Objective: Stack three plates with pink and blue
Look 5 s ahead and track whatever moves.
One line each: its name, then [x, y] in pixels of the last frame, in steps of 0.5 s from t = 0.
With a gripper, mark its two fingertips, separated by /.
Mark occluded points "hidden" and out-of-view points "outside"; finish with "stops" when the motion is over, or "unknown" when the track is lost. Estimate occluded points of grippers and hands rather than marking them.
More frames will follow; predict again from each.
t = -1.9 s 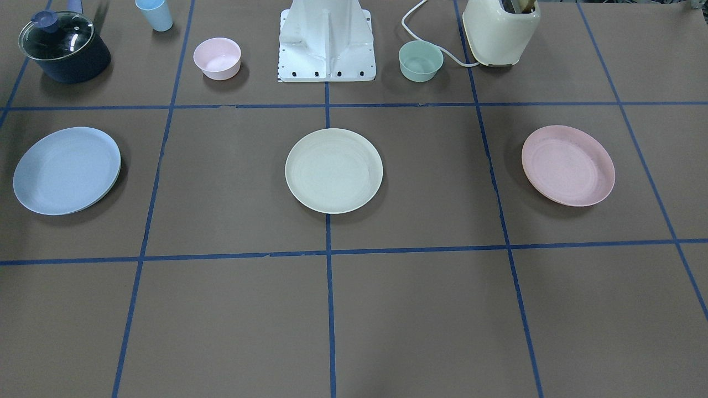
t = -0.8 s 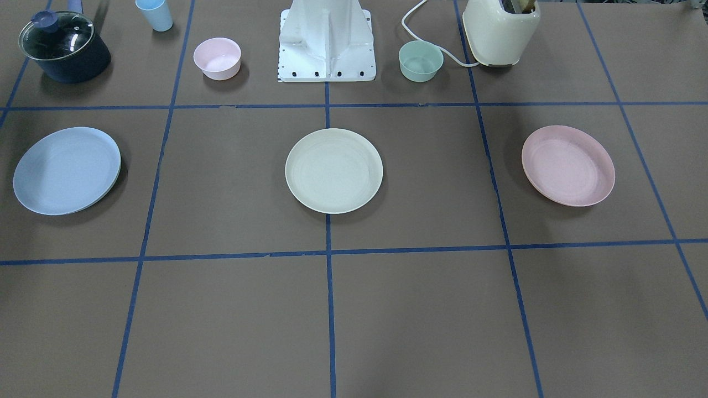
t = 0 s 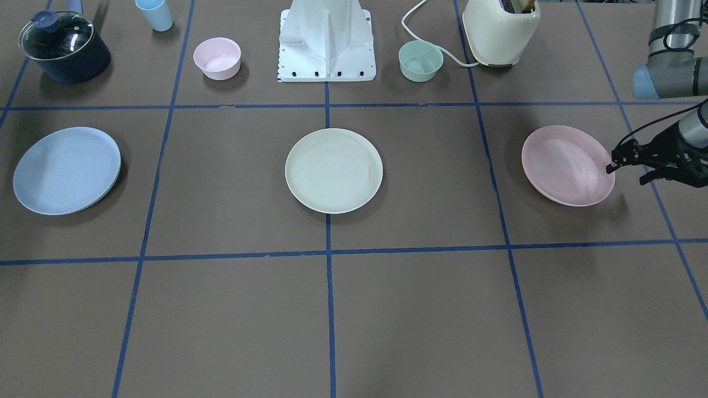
pink plate: [568, 166] [570, 165] [499, 163] [421, 161] [366, 163] [340, 168] [334, 169] stops
blue plate: [66, 170] [66, 170] [66, 170] [66, 170] [66, 170] [66, 170] [66, 170] [66, 170] [66, 170] [76, 169] [89, 166]
robot's left gripper: [641, 182]/[609, 171] [621, 181]/[607, 177] [588, 169]/[587, 168] [509, 162]/[507, 161] [395, 161]/[393, 160] [377, 162]/[371, 161] [404, 161]/[372, 153] [421, 158]/[388, 150] stops
robot's right gripper: outside outside outside [25, 179]/outside [36, 174]/outside [36, 172]/outside [42, 170]/[4, 183] [36, 166]/outside [42, 169]/[6, 178] [39, 172]/[15, 177] [32, 173]/[27, 174]

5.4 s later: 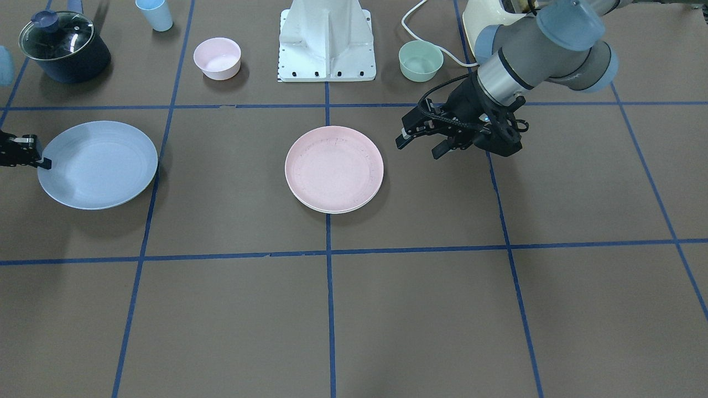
blue plate: [97, 165] [186, 162] [274, 158] [339, 157] [337, 162] [335, 166] stops
robot's left gripper: [432, 156]/[398, 146] [448, 156]/[415, 145] [456, 154]/[423, 141] [458, 153]/[425, 141] [459, 154]/[426, 142] [504, 170]/[470, 156] [638, 220]/[595, 202] outside/[707, 208] outside outside outside
robot's right gripper: [50, 166]/[48, 167] [131, 165]/[129, 165] [262, 155]/[260, 156] [295, 150]/[292, 151] [291, 152]/[266, 154] [215, 184]/[184, 184] [52, 204]/[12, 206] outside outside outside outside

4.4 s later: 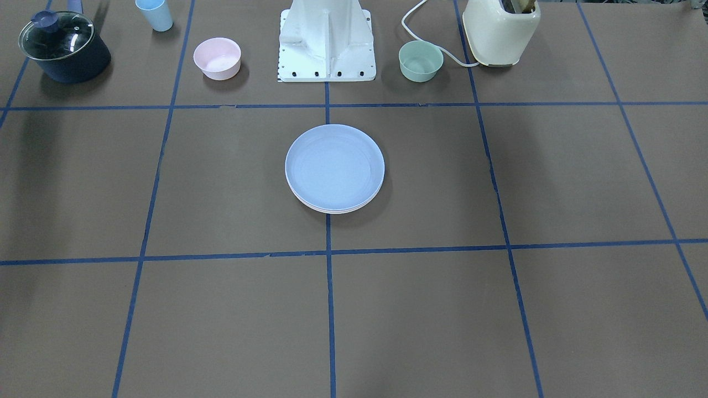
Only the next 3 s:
robot's right gripper: outside outside outside [11, 186]/outside [3, 185]/outside outside outside

